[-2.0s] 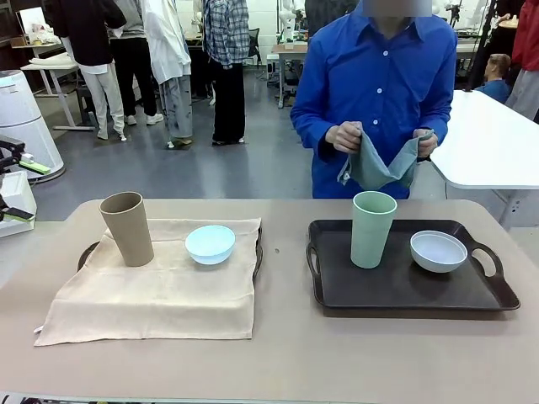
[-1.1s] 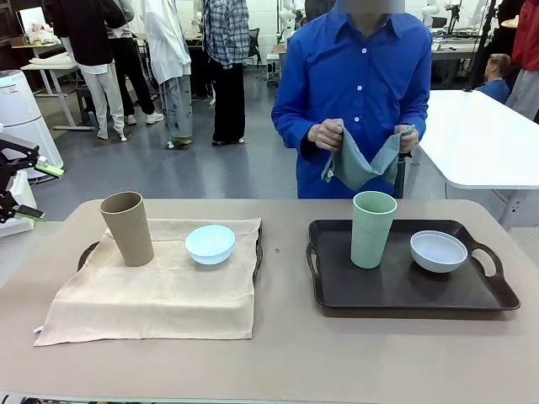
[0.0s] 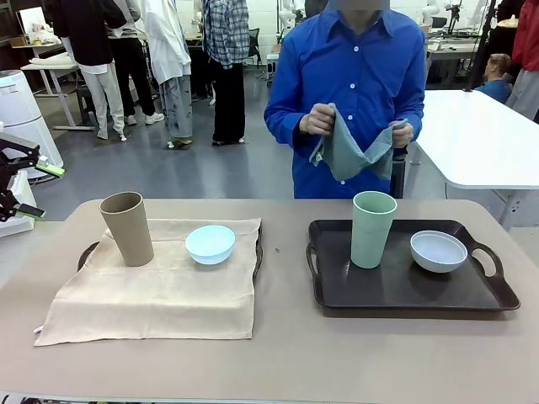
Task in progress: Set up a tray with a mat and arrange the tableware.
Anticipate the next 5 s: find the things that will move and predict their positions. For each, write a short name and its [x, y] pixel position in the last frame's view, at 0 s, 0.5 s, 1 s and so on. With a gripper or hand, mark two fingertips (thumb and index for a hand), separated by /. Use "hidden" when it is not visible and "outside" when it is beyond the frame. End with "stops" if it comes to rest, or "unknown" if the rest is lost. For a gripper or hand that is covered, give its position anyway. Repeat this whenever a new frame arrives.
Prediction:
teal cloth mat: [353, 150] [357, 141] [360, 142] [371, 138] [373, 136] [364, 138] [357, 131] [358, 136] [343, 130] [344, 135] [351, 144]
hand on the left: [332, 107]/[334, 114] [356, 91]/[364, 102] [364, 99]/[368, 107] [355, 127]/[361, 138] [348, 139]/[355, 151] [341, 119]/[344, 127] [340, 93]/[343, 99] [337, 88]/[340, 96] [341, 88]/[341, 95] [346, 92]/[346, 99] [351, 96]/[351, 104]
hand on the right: [392, 124]/[393, 132] [380, 115]/[382, 122] [371, 112]/[376, 118] [381, 104]/[385, 111] [384, 100]/[388, 108] [391, 109]/[392, 117] [399, 98]/[394, 105] [399, 102]/[395, 110] [376, 105]/[373, 113] [369, 105]/[369, 112] [368, 104]/[371, 112]
robot's left gripper: [61, 178]/[44, 216] [120, 156]/[98, 180] [197, 180]/[178, 178] [210, 184]/[192, 180] [225, 185]/[211, 176] [295, 190]/[288, 173] [325, 216]/[334, 199] [333, 218]/[338, 200] [333, 219]/[339, 202] [333, 230]/[334, 205] [343, 236]/[340, 209]
robot's right gripper: outside outside outside/[525, 199] outside/[516, 206] outside/[503, 204] [502, 226]/[459, 219] [486, 228]/[445, 222] [478, 227]/[439, 219] [479, 228]/[439, 220] [484, 243]/[444, 235] [480, 249]/[442, 242]

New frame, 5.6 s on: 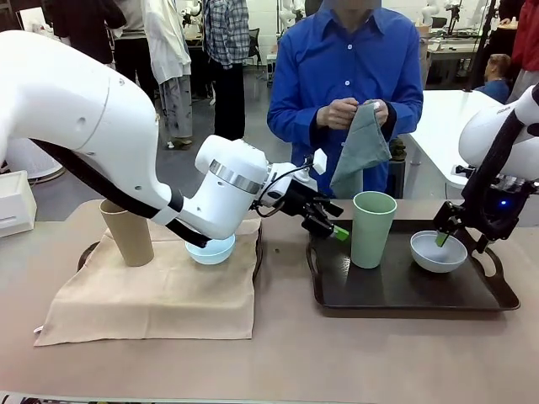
green cup: [371, 229] [371, 229] [372, 229] [375, 225] [379, 217] [383, 209] [384, 196] [384, 181] stops
light gray bowl: [439, 251] [439, 251] [439, 251] [438, 248] [437, 242] [435, 235] [446, 223] [464, 208] [467, 204] stops
teal cloth mat: [358, 154] [356, 151] [353, 152] [352, 155] [360, 155] [368, 155] [368, 149] [362, 139] [378, 167] [398, 203] [409, 241]
hand on the left: [356, 102]/[357, 109] [358, 100]/[358, 109] [359, 101]/[360, 110] [355, 105]/[357, 112] [344, 105]/[345, 116] [333, 106]/[333, 119] [316, 100]/[317, 112] [296, 90]/[300, 98] [297, 134]/[301, 143] [304, 190]/[306, 203] [314, 238]/[313, 252]
hand on the right: [366, 103]/[372, 111] [367, 102]/[373, 110] [367, 103]/[371, 111] [372, 105]/[372, 113] [384, 106]/[386, 114] [397, 107]/[400, 116] [419, 98]/[417, 109] [448, 84]/[435, 96] [475, 127]/[468, 139] [501, 183]/[505, 195] [528, 233]/[534, 243]
robot's left gripper: [344, 236]/[340, 213] [363, 239]/[357, 218] [371, 243]/[367, 221] [381, 240]/[380, 234] [379, 243]/[377, 228] [380, 241]/[377, 222] [389, 215]/[387, 194] [386, 204]/[384, 180] stops
robot's right gripper: [477, 251]/[440, 245] [476, 252]/[439, 246] [458, 253]/[445, 251] [456, 255]/[443, 253] [450, 254]/[449, 254] [450, 253]/[448, 252] [466, 220]/[465, 220] [487, 210]/[484, 209] stops

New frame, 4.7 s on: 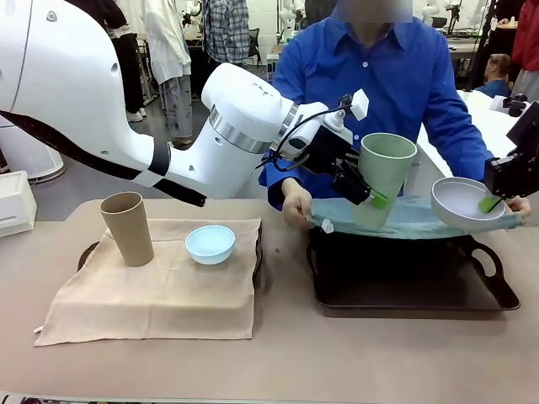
green cup: [383, 178] [383, 178] [383, 178] [383, 178] [383, 178] [383, 178] [383, 178] [382, 184] [375, 208] [371, 224] [373, 227]
light gray bowl: [467, 204] [467, 204] [467, 204] [467, 204] [467, 204] [467, 204] [467, 204] [463, 211] [446, 241] [438, 244] [432, 246]
teal cloth mat: [406, 218] [411, 255] [416, 282] stops
hand on the left: [307, 213]/[308, 226] [316, 250]/[314, 264] [317, 254]/[310, 270] [308, 214]/[303, 221] [300, 209]/[296, 217] [296, 204]/[292, 212] [292, 199]/[287, 206] [302, 197]/[296, 205] [302, 196]/[296, 205] outside outside
hand on the right: [511, 205]/[520, 218] [531, 247]/[537, 258] [506, 254]/[519, 272] [455, 212]/[463, 219] [446, 206]/[454, 214] [424, 201]/[431, 208] [402, 195]/[407, 203] [410, 196]/[415, 204] [408, 196]/[413, 204] outside [381, 192]/[388, 200]
robot's left gripper: [385, 202]/[381, 179] [385, 202]/[381, 179] [385, 202]/[381, 179] [385, 202]/[381, 179] [385, 202]/[381, 179] [385, 202]/[381, 179] [385, 202]/[381, 179] [384, 206]/[380, 183] [377, 231]/[378, 207] [372, 246]/[374, 224] [376, 249]/[379, 227]
robot's right gripper: [487, 210]/[485, 209] [486, 210]/[484, 209] [486, 210]/[484, 209] [486, 210]/[484, 209] [486, 210]/[484, 209] [486, 210]/[484, 209] [486, 210]/[484, 209] [485, 215]/[483, 214] [464, 248]/[462, 248] [456, 249]/[455, 248] [451, 251]/[449, 251]

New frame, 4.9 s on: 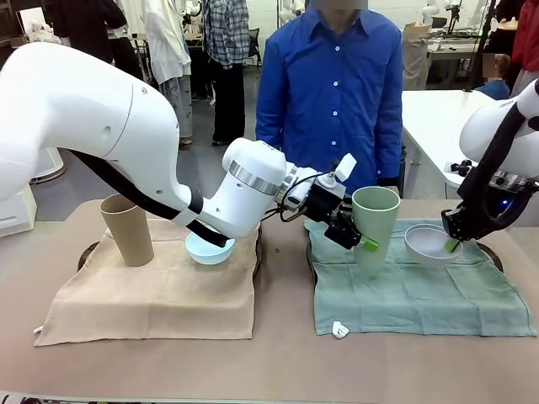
hand on the left: outside outside outside outside outside [279, 197]/[274, 205] [283, 196]/[278, 205] [294, 193]/[291, 203] [334, 175]/[339, 192] [340, 161]/[342, 177] [343, 157]/[342, 173]
hand on the right: [381, 192]/[387, 200] [382, 191]/[388, 199] [383, 192]/[388, 199] [385, 192]/[390, 200] [387, 192]/[391, 200] [388, 192]/[392, 200] [386, 192]/[390, 200] [375, 186]/[379, 198] [335, 163]/[336, 187] [331, 161]/[328, 179] [332, 157]/[328, 176]
robot's left gripper: [376, 247]/[378, 225] [373, 253]/[377, 229] [369, 252]/[373, 225] [359, 256]/[360, 234] [333, 251]/[328, 232] [296, 210]/[278, 196] [252, 197]/[224, 186] [260, 199]/[232, 188] [260, 198]/[231, 187] [206, 182]/[175, 180] [139, 163]/[119, 179]
robot's right gripper: [452, 250]/[450, 249] [451, 253]/[444, 253] [465, 252]/[435, 248] [477, 236]/[443, 233] [488, 235]/[451, 231] [508, 227]/[468, 226] [520, 221]/[477, 220] [519, 220]/[477, 220] [520, 221]/[477, 220] [519, 219]/[478, 217] outside/[523, 170]

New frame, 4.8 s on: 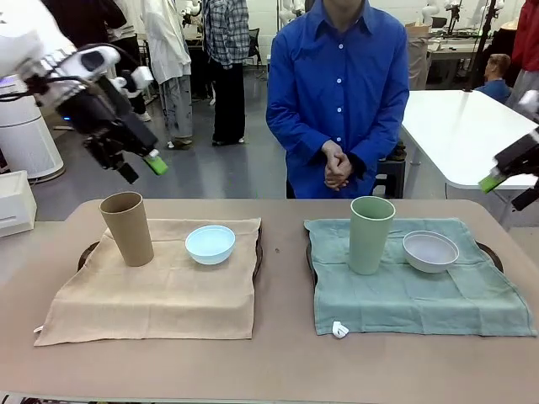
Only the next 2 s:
hand on the left: [342, 157]/[340, 175] [344, 156]/[344, 170] [342, 158]/[344, 172] [342, 163]/[343, 176] [344, 169]/[341, 182]
hand on the right: [332, 157]/[327, 178] [334, 157]/[329, 174] [333, 156]/[328, 175] [337, 154]/[332, 179] [343, 153]/[341, 184]
robot's left gripper: [160, 172]/[136, 181] [105, 141]/[94, 169] [42, 143]/[43, 182] [40, 169]/[34, 204] [41, 174]/[31, 207]
robot's right gripper: [515, 207]/[484, 189] outside outside outside outside

